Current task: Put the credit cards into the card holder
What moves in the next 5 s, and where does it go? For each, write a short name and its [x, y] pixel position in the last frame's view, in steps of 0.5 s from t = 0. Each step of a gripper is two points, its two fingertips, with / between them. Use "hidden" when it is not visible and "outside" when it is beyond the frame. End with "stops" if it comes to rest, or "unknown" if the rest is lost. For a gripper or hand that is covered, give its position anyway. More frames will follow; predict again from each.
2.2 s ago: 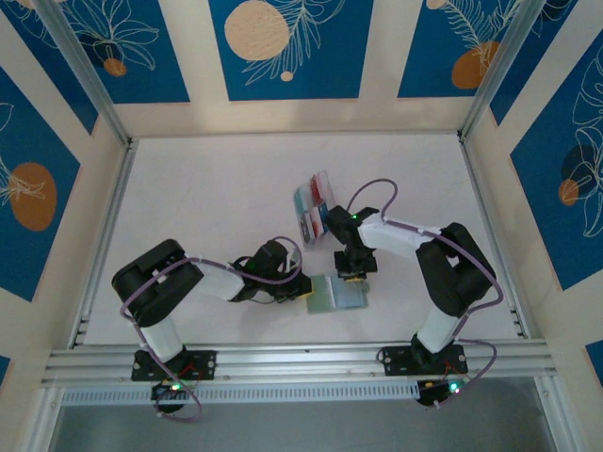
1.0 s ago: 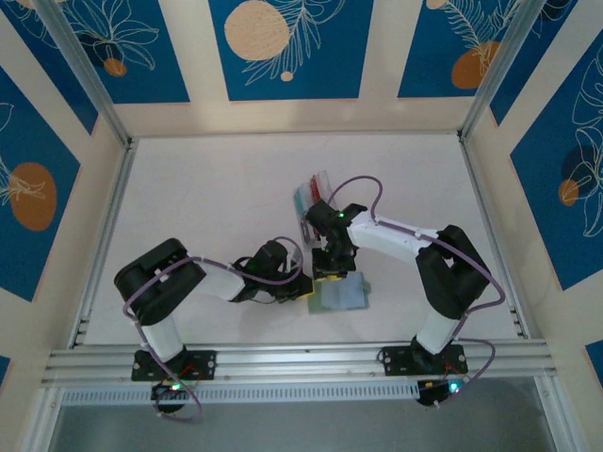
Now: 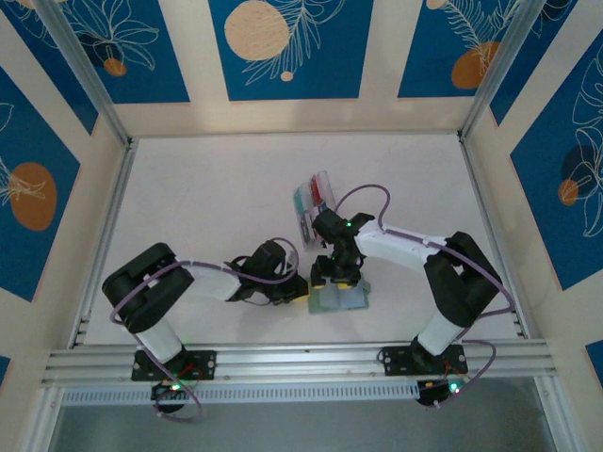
robot's left gripper: [307, 295]/[309, 294] [304, 296]/[306, 295] [298, 295]/[302, 294] [296, 288]/[302, 287] [296, 288]/[301, 287] [296, 289]/[301, 287] [297, 288]/[303, 287] [302, 288]/[308, 287] stops
robot's right gripper: [319, 286]/[339, 287] [323, 289]/[340, 289] [329, 293]/[342, 293] [326, 292]/[344, 292] [326, 291]/[346, 291] [331, 290]/[345, 290] [336, 296]/[346, 296] [333, 291]/[346, 293] [337, 284]/[343, 285] [338, 286]/[339, 286] [334, 288]/[338, 289]

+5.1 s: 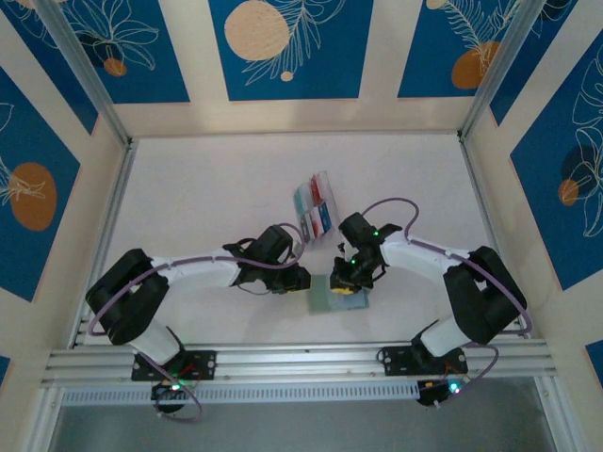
green card holder wallet: [338, 292] [342, 292] [345, 292] [350, 292] [356, 292] [356, 291] [356, 291] [356, 292] [356, 292] [352, 294] [340, 293]
robot's left gripper: [303, 288]/[310, 287] [303, 293]/[313, 291] [307, 294]/[316, 293] [308, 294]/[317, 293] [310, 291]/[318, 290] [318, 282]/[323, 281] [331, 281]/[335, 281] [331, 287]/[334, 286] [328, 289]/[332, 288] [325, 288]/[328, 287] [314, 277]/[318, 276]
robot's right gripper: [334, 290]/[338, 291] [328, 290]/[337, 292] [324, 287]/[343, 290] [326, 287]/[357, 291] [327, 282]/[358, 287] [352, 280]/[372, 287] [360, 282]/[367, 284] [346, 286]/[358, 289] [352, 292]/[355, 292] [352, 293]/[352, 293] [337, 292]/[337, 293]

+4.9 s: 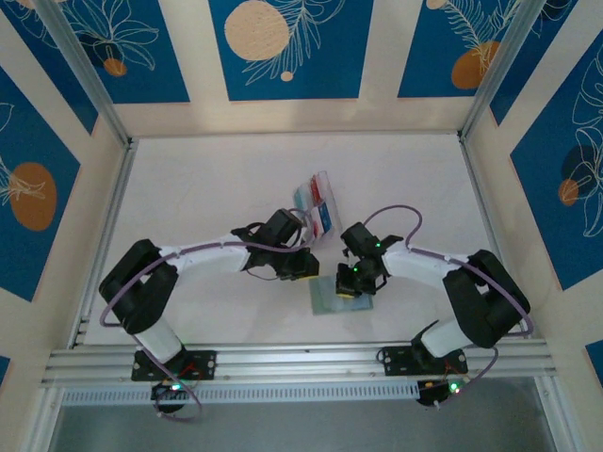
robot's left gripper: [315, 276]/[318, 275] [318, 286]/[322, 285] [316, 292]/[319, 292] [315, 292]/[317, 292] [315, 292]/[318, 291] [315, 292]/[318, 291] [315, 292]/[318, 292] [314, 292]/[318, 291] [313, 292]/[316, 292] stops
robot's right gripper: [340, 294]/[340, 294] [335, 292]/[336, 292] [336, 291]/[336, 291] [341, 286]/[348, 288] [332, 287]/[345, 288] [324, 300]/[341, 295] [329, 300]/[344, 294] [340, 295]/[341, 295] [348, 291]/[361, 292] [349, 265]/[364, 267] [330, 214]/[338, 213]

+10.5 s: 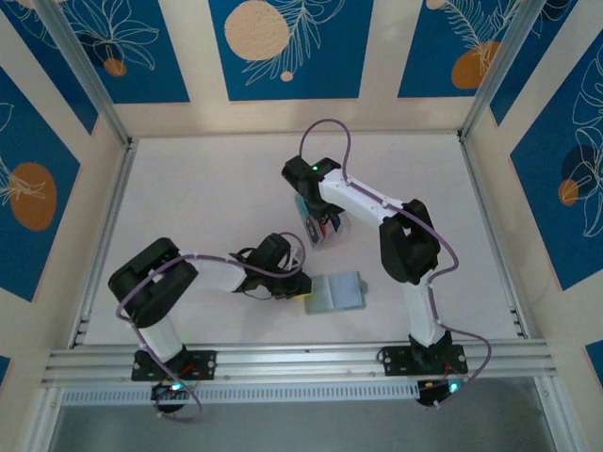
blue credit card: [334, 218] [334, 218] [335, 218] [335, 218] [336, 217] [337, 217] [337, 217] [337, 217] [340, 215] [343, 211] [344, 230]
robot's left gripper: [309, 292]/[312, 292] [309, 292]/[312, 292] [309, 292]/[312, 291] [309, 292]/[312, 292] [307, 293]/[310, 292] [307, 293]/[309, 292] [307, 293]/[309, 292] [306, 293]/[309, 292] [306, 293]/[309, 292] [306, 293]/[309, 292] [297, 291]/[300, 290]
robot's right gripper: [333, 211]/[339, 208] [334, 211]/[340, 208] [334, 209]/[340, 205] [333, 211]/[339, 207] [336, 211]/[341, 208] [338, 210]/[342, 207] [338, 209]/[343, 206] [339, 208]/[343, 205] [340, 206]/[342, 205] [337, 207]/[337, 206] [331, 199]/[332, 198]

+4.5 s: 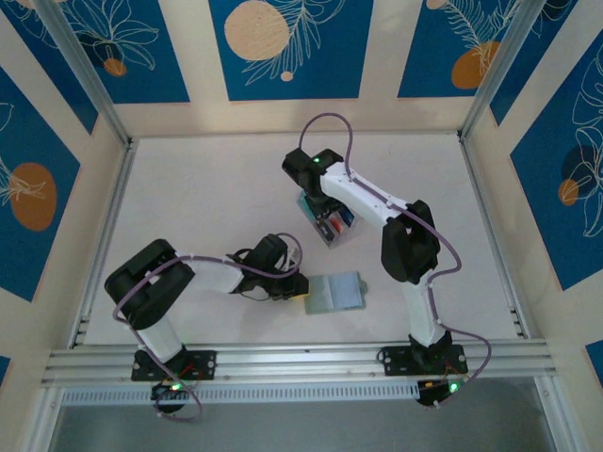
green card holder wallet: [334, 293] [334, 293] [334, 293] [334, 293] [333, 293] [333, 293] [332, 293] [325, 293] [317, 290] stops
blue credit card: [343, 211] [344, 230] [344, 249] [342, 267] [338, 278] [337, 278] [336, 280] [329, 282] [323, 280] [319, 279] [317, 278]
robot's left gripper: [306, 293]/[309, 292] [297, 291]/[300, 290] [313, 281]/[316, 280] [315, 292]/[318, 292] [308, 298]/[311, 298] [308, 298]/[311, 298] [307, 299]/[310, 298] [298, 296]/[302, 296] [289, 291]/[292, 290] stops
robot's right gripper: [337, 206]/[337, 206] [331, 199]/[332, 199] [348, 235]/[348, 235] [343, 263]/[344, 263] [343, 279]/[343, 279] [343, 275]/[343, 276] [342, 279]/[342, 279] [336, 281]/[336, 281] [331, 275]/[331, 275] [323, 275]/[323, 275] [320, 275]/[321, 275]

